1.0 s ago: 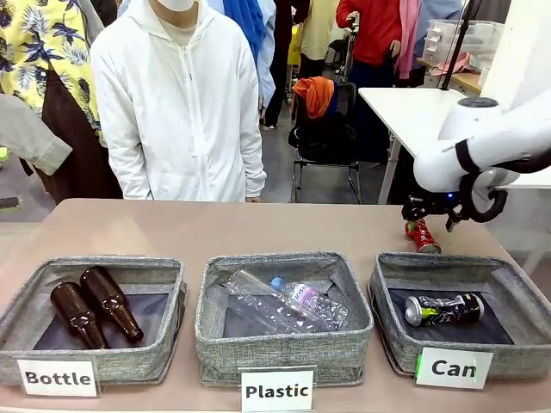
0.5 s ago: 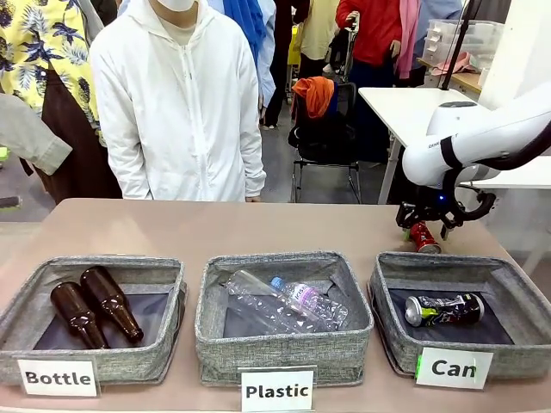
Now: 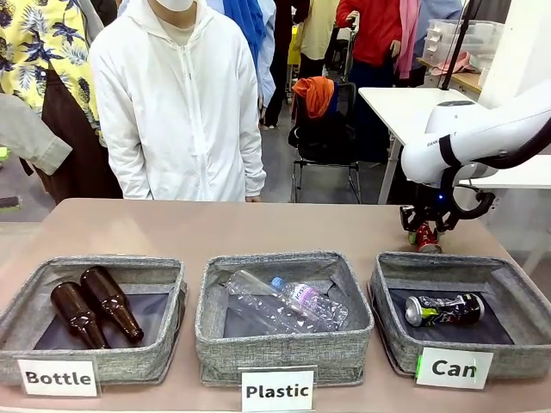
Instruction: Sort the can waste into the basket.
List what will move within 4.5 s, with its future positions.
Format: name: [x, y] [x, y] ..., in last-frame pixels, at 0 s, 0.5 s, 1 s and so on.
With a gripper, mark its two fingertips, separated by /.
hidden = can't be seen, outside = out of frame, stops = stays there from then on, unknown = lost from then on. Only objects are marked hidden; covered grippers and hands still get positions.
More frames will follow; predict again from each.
crushed red can: [425, 237] [425, 236] [437, 214] [470, 245] [504, 276] [498, 300] [490, 339] stops
black and green can: [444, 310] [444, 310] [444, 310] [444, 310] [444, 310] [440, 306] [433, 301] stops
robot's right gripper: [434, 243]/[412, 242] [428, 242]/[416, 242] [434, 218]/[422, 220] [452, 227]/[447, 233] [486, 282]/[492, 291] [478, 264]/[495, 289] [474, 266]/[489, 290] [454, 260]/[457, 265] [441, 221]/[440, 187] [439, 196]/[445, 155]

